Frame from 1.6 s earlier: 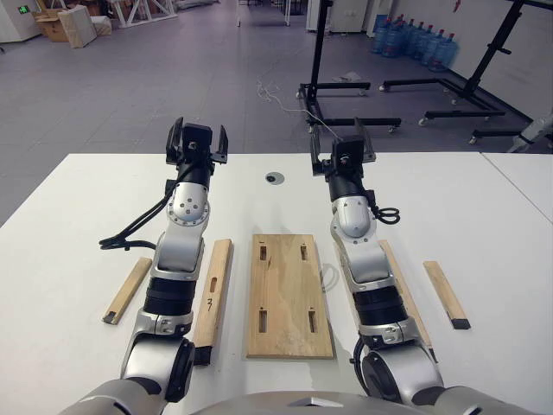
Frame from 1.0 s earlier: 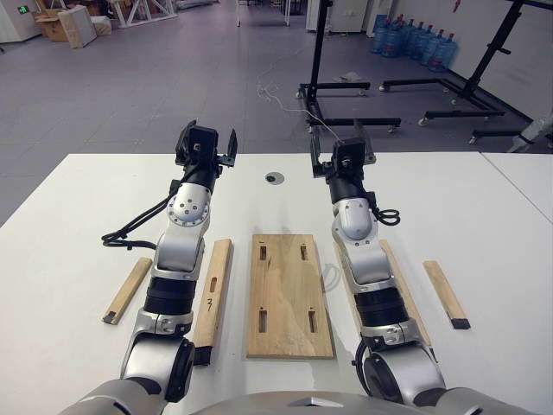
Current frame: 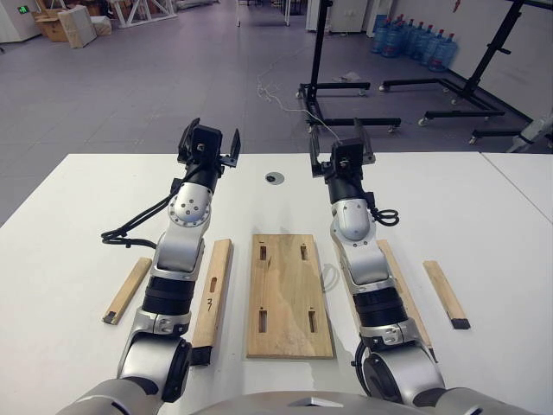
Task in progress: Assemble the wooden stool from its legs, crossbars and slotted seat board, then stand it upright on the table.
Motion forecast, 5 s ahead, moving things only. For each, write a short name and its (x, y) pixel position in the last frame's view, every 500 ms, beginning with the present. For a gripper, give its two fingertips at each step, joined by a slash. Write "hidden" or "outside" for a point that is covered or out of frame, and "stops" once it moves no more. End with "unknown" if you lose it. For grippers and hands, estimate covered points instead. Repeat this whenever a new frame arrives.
short wooden crossbar: (446, 294) (446, 294) (446, 294) (446, 295) (447, 297) (429, 226) (412, 156) (267, 137) (229, 157) (232, 160) (217, 159)
left gripper: (199, 118)/(238, 129) (187, 120)/(227, 129) (162, 133)/(205, 137) (134, 153)/(181, 149) (128, 156)/(176, 151) (134, 155)/(180, 149) (141, 154)/(183, 147) (225, 155)/(252, 156) (234, 146)/(251, 144) (233, 144)/(245, 142) (216, 139)/(226, 137)
right gripper: (314, 125)/(357, 118) (321, 126)/(363, 119) (358, 160)/(396, 155) (416, 235)/(447, 233) (438, 297)/(465, 293) (421, 233)/(443, 230) (404, 168)/(421, 168) (278, 162)/(288, 147) (237, 176)/(249, 160) (237, 178)/(247, 164) (245, 178)/(258, 163)

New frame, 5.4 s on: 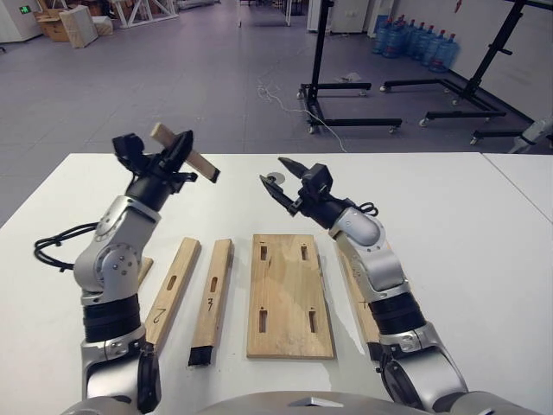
short wooden crossbar: (186, 153) (161, 214) (157, 252) (153, 266) (152, 264) (158, 262) (162, 262) (158, 261) (159, 263) stops
left gripper: (182, 133)/(192, 131) (162, 193)/(171, 193) (161, 229)/(169, 230) (156, 245)/(165, 245) (155, 243)/(163, 243) (160, 242)/(168, 242) (165, 242)/(173, 243) (162, 241)/(170, 242) (162, 243)/(170, 243) (164, 245)/(171, 245) (165, 246)/(173, 246)
right gripper: (260, 176)/(278, 157) (307, 165)/(333, 155) (315, 168)/(341, 159) (311, 171)/(337, 161) (311, 172)/(337, 162) (310, 174)/(336, 163) (311, 174)/(336, 163) (312, 175)/(338, 165) stops

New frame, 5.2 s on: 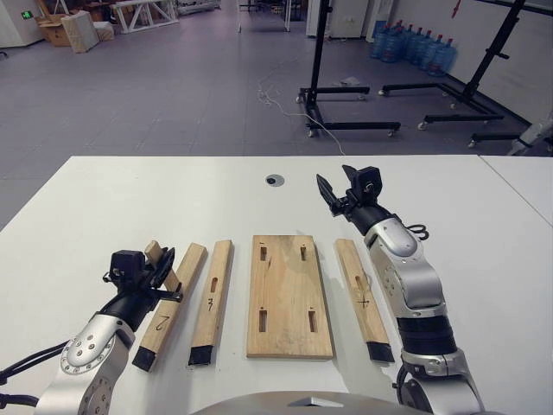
short wooden crossbar: (163, 266) (165, 267) (157, 263) (146, 260) (146, 260) (145, 262) (147, 262) (150, 261) (153, 261) (149, 258) (144, 254)
wooden leg marked 2: (170, 306) (169, 305) (165, 298) (161, 295) (160, 294) (162, 293) (162, 293) (161, 293) (161, 293) (159, 289) (157, 284)
left gripper: (166, 247)/(174, 247) (169, 247)/(177, 248) (162, 248)/(172, 249) (143, 230)/(159, 231) (95, 155)/(116, 155) (109, 185)/(128, 185) (121, 220)/(142, 221) (128, 250)/(153, 253) (134, 279)/(163, 284) (138, 287)/(165, 291) (140, 288)/(165, 292)
right gripper: (317, 174)/(342, 165) (317, 173)/(343, 165) (317, 172)/(343, 164) (320, 169)/(347, 162) (322, 164)/(349, 156) (320, 161)/(346, 153) (322, 166)/(349, 159) (326, 173)/(352, 167) (329, 180)/(356, 175) (328, 179)/(355, 173) (325, 176)/(352, 169)

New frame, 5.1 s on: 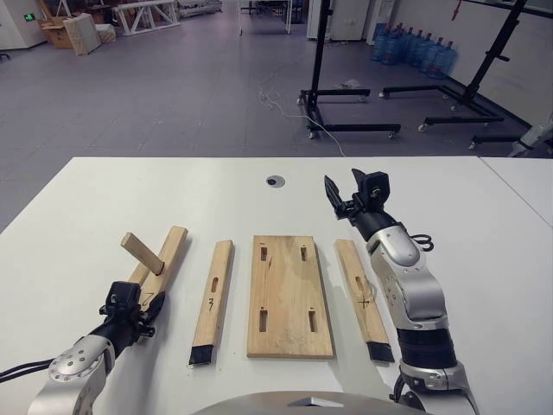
short wooden crossbar: (143, 253) (167, 229) (191, 205) (210, 186) (267, 157) (282, 196) (287, 203) (286, 210) stops
wooden leg marked 2: (156, 283) (194, 257) (232, 231) (263, 210) (317, 169) (326, 201) (331, 206) (330, 211) stops
left gripper: (141, 289)/(165, 292) (176, 269)/(198, 277) (211, 249)/(232, 262) (239, 233)/(258, 250) (232, 239)/(247, 252) (200, 224)/(219, 228) (194, 221)/(214, 225) (197, 224)/(217, 229) (198, 227)/(217, 231) (186, 227)/(206, 229) (180, 227)/(200, 228)
right gripper: (325, 176)/(352, 169) (306, 178)/(320, 171) (287, 180)/(289, 174) (271, 182)/(264, 176) (312, 156)/(313, 144) (313, 201)/(316, 182) (320, 209)/(323, 189) (319, 212)/(320, 194) (320, 218)/(322, 200) (354, 163)/(361, 141) (352, 141)/(361, 115)

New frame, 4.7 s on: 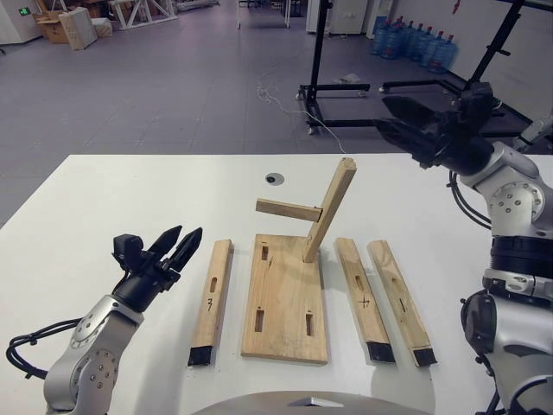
wooden leg marked 1: (402, 302) (402, 302) (401, 302) (399, 302) (399, 302) (400, 298) (409, 206) (355, 110) (245, 172) (223, 210) (223, 214)
left gripper: (181, 226)/(201, 227) (179, 227)/(199, 229) (152, 228)/(178, 229) (125, 228)/(156, 228) (113, 244)/(148, 240) (132, 232)/(165, 229) (145, 207)/(176, 207) (184, 183)/(207, 194) (236, 187)/(249, 211) (246, 192)/(257, 215) (245, 192)/(255, 213)
right gripper: (374, 123)/(382, 99) (337, 154)/(347, 125) (367, 177)/(384, 166) (397, 200)/(421, 206) (381, 269)/(412, 268) (378, 294)/(408, 290) (396, 209)/(418, 207) (356, 134)/(372, 122) (264, 209)/(271, 178) (246, 240)/(251, 207) (245, 245)/(250, 211)

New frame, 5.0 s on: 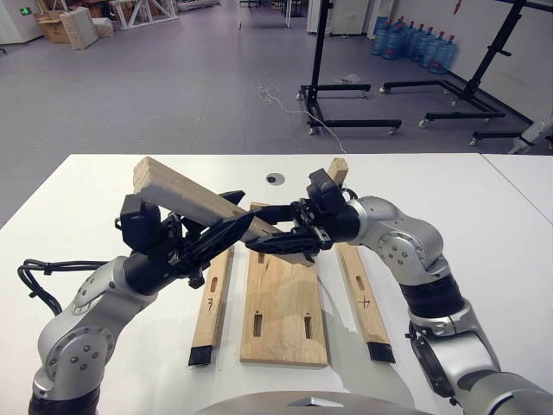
short wooden crossbar: (283, 212) (283, 212) (283, 212) (283, 212) (283, 212) (286, 215) (295, 230) (295, 236) (296, 242) stops
wooden leg marked 2: (325, 212) (325, 212) (325, 212) (325, 212) (325, 212) (327, 215) (337, 230) (339, 235) (341, 240) stops
wooden leg marked 1: (223, 214) (181, 201) (187, 195) (213, 218) (221, 220) (228, 227) (236, 240) (236, 244) (236, 247) (243, 243) (246, 239)
slotted wooden seat board: (283, 301) (283, 301) (283, 301) (283, 301) (283, 301) (285, 306) (298, 326) (299, 333) (300, 339) stops
left gripper: (245, 192)/(255, 213) (198, 186)/(210, 200) (201, 178)/(214, 194) (229, 204)/(235, 225) (239, 208)/(243, 229) (245, 214)/(249, 236) (255, 229)/(256, 251) (254, 233)/(256, 254) (254, 237)/(255, 258) (261, 232)/(262, 252) (262, 227)/(263, 244)
right gripper: (245, 245)/(250, 211) (279, 242)/(273, 199) (296, 184)/(301, 138) (296, 184)/(299, 137) (288, 192)/(289, 145) (286, 193)/(287, 146) (291, 197)/(290, 151) (318, 207)/(313, 163) (345, 216)/(336, 175) (346, 218)/(334, 177) (341, 221)/(331, 179)

